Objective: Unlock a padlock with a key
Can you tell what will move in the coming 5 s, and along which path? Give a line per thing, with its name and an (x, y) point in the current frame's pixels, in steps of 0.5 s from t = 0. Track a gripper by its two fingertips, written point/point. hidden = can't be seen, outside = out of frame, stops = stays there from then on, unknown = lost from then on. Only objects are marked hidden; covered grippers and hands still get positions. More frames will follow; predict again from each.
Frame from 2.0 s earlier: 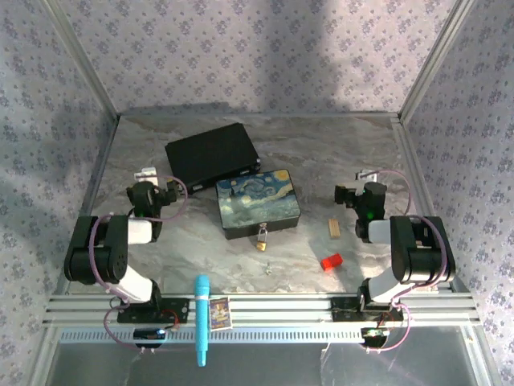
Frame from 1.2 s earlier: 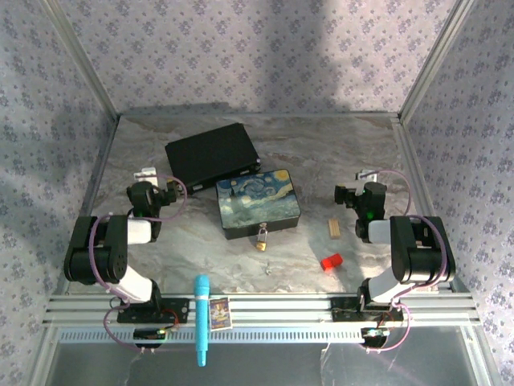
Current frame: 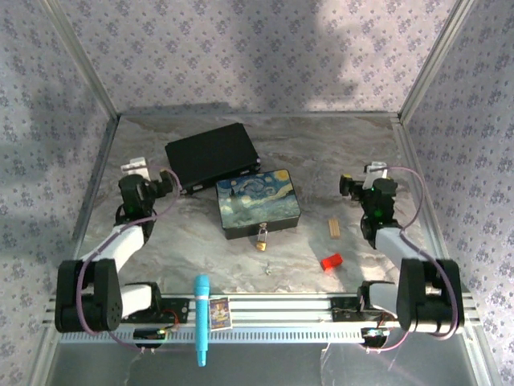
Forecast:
small silver key: (268, 269) hidden hidden hidden hidden hidden (273, 247) (269, 245) hidden hidden (243, 231)
left gripper: (169, 189)/(165, 173) (196, 206)/(193, 191) (224, 223)/(221, 210) (247, 236)/(245, 225) (248, 236)/(247, 225) (251, 236)/(249, 226) (257, 237)/(259, 223) (251, 249)/(264, 225) (252, 248)/(255, 219) (248, 243)/(247, 215) (243, 236)/(243, 224)
right gripper: (343, 193)/(345, 175) (317, 223)/(318, 207) (292, 253)/(290, 238) (271, 277)/(267, 264) (270, 277)/(266, 265) (271, 273)/(268, 267) (277, 252)/(276, 247) (270, 246)/(268, 241) (258, 238)/(256, 233) (247, 237)/(245, 232) (247, 237)/(245, 231)

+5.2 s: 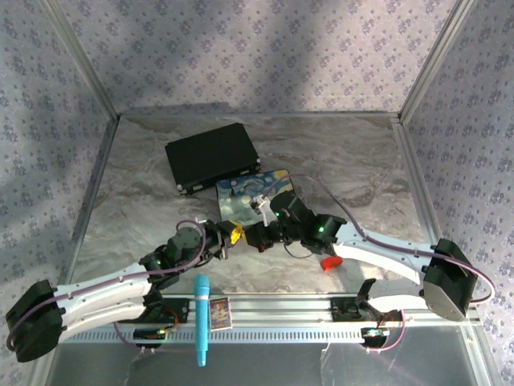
small silver key: (243, 231) (241, 222) (238, 213) (236, 206) (235, 206) (237, 208) (240, 208) (243, 209) (243, 211) (242, 212) (243, 216)
left gripper: (241, 233)/(241, 228) (239, 223)/(239, 218) (237, 213)/(236, 207) (235, 204)/(234, 199) (234, 204)/(234, 199) (236, 206)/(236, 202) (238, 206)/(238, 202) (242, 208)/(241, 203) (243, 209)/(242, 205) (243, 207)/(242, 202) (243, 203)/(243, 197)
right gripper: (247, 236)/(245, 230) (244, 228)/(242, 222) (241, 219)/(240, 214) (238, 212)/(237, 207) (236, 212)/(236, 207) (241, 215)/(241, 211) (244, 219)/(244, 214) stops

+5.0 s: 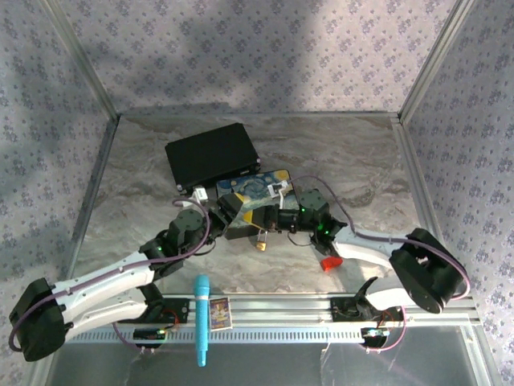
small silver key: (243, 216) (267, 228) (282, 233) (281, 234) (278, 235) (274, 235) (271, 229) (268, 223) (266, 218) stops
brass padlock: (262, 240) (262, 240) hidden hidden hidden (257, 231) (257, 223) (256, 215) (256, 209) stops
Starry Night tin box: (258, 203) (258, 203) (258, 203) (255, 202) (252, 200) (249, 198) (248, 196) (246, 194) stops
left gripper: (243, 203)/(243, 197) (254, 237)/(255, 221) (265, 250)/(266, 236) (266, 248)/(266, 236) (264, 242)/(264, 233) (262, 237)/(262, 230) (260, 229)/(261, 222) (258, 221)/(261, 214) (257, 215)/(260, 207) stops
right gripper: (244, 219)/(244, 215) (269, 230)/(269, 226) (284, 236)/(284, 232) (283, 238)/(283, 233) (279, 238)/(279, 234) (275, 239)/(275, 234) (273, 233)/(273, 229) (270, 227)/(271, 223) (268, 222)/(269, 218) stops

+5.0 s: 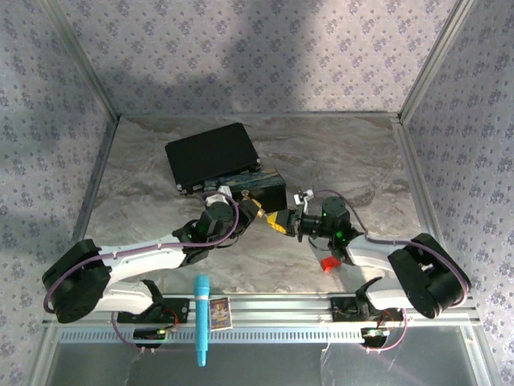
small silver key: (265, 216) (266, 215) (264, 215) (265, 213) (267, 212) (268, 212) (268, 218) (268, 223) (266, 225) (265, 228) (266, 235)
brass padlock: (256, 208) (256, 208) (256, 207) (257, 206) (258, 205) (259, 206) (258, 212) (257, 217) (256, 219) (257, 223) (260, 230)
Starry Night tin box: (245, 191) (245, 191) (245, 191) (246, 191) (247, 191) (247, 191) (247, 191) (247, 191) (247, 191) (248, 193) (255, 196)
left gripper: (257, 214)/(260, 206) (257, 214)/(260, 206) (257, 213)/(260, 205) (258, 212)/(261, 204) (258, 211)/(262, 203) (259, 211)/(263, 203) (259, 217)/(262, 209) (258, 222)/(262, 214) (257, 224)/(261, 217) (256, 227)/(260, 220) (258, 233)/(262, 226)
right gripper: (267, 220)/(268, 216) (267, 218)/(269, 214) (265, 219)/(267, 214) (266, 217)/(268, 212) (268, 215)/(269, 211) (269, 215)/(270, 211) (271, 221)/(270, 215) (271, 227)/(271, 221) (269, 230)/(270, 225) (269, 230)/(270, 224) (273, 235)/(273, 227)

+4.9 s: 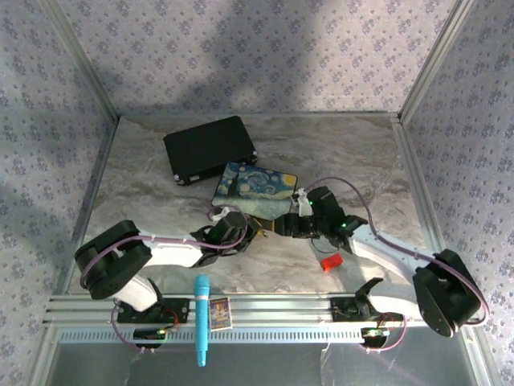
left gripper: (257, 233)/(261, 226) (261, 234)/(265, 226) (261, 234)/(265, 226) (261, 235)/(266, 227) (262, 236)/(267, 228) (262, 237)/(266, 229) (269, 234)/(272, 225) (277, 229)/(279, 220) (284, 229)/(285, 220) (289, 240)/(288, 230) (297, 246)/(295, 237)
right gripper: (273, 231)/(273, 223) (275, 253)/(271, 246) (271, 250)/(267, 244) (271, 239)/(271, 233) (271, 240)/(271, 236) (278, 234)/(277, 226) (278, 223)/(278, 213) (277, 209)/(276, 200) (275, 200)/(275, 191) stops

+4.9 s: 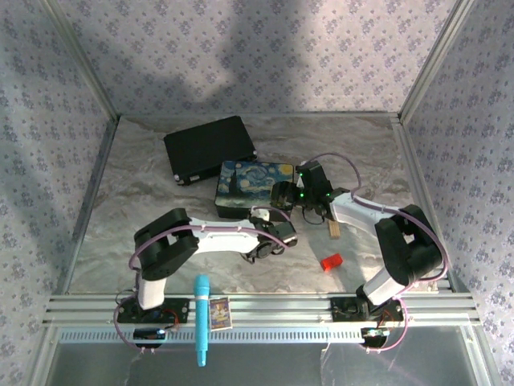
left gripper: (294, 244)/(292, 234) (306, 256)/(305, 246) (307, 256)/(306, 246) (296, 244)/(294, 232) (245, 230)/(245, 219) (239, 228)/(239, 216) (239, 229)/(239, 217) (247, 225)/(247, 215) (261, 218)/(259, 209) (271, 211)/(269, 204) (271, 211)/(269, 203)
right gripper: (273, 201)/(273, 191) (273, 201)/(273, 191) (275, 198)/(275, 189) (279, 191)/(279, 182) (269, 202)/(268, 191) (252, 236)/(250, 226) (252, 238)/(249, 228) (253, 238)/(251, 229) (256, 237)/(254, 230) (258, 236)/(258, 230) (260, 236)/(259, 229)

